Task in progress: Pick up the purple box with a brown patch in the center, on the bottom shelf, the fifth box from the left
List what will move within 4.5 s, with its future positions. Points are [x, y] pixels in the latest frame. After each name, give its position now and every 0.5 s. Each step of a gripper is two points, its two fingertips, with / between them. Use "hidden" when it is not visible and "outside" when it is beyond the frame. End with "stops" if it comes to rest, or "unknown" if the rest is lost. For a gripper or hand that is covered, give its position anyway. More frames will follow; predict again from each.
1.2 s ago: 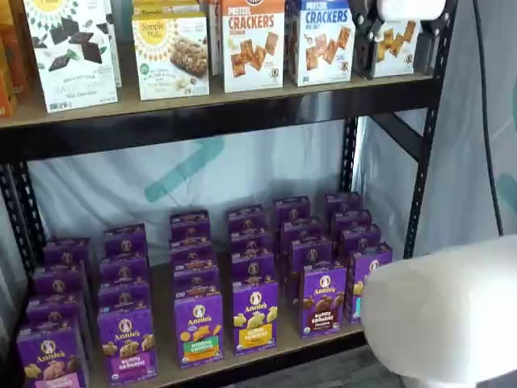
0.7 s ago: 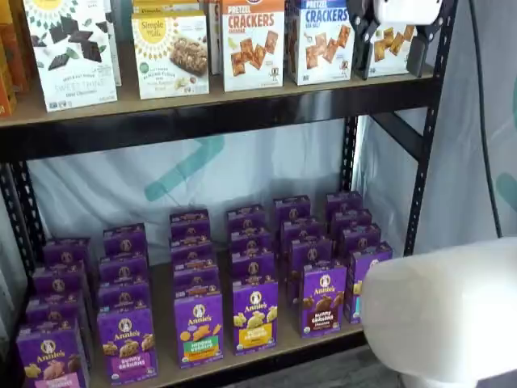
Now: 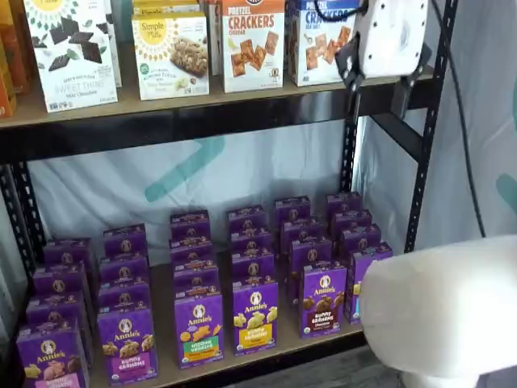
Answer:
robot gripper: [352, 122]/[401, 120] [338, 165]/[385, 161] [329, 209]/[372, 204] [323, 253]/[362, 249] [317, 288]/[356, 283] [313, 304]/[351, 298] [307, 307]/[345, 301] [300, 307]/[339, 300] [297, 301]/[332, 293] [304, 289]/[337, 282]

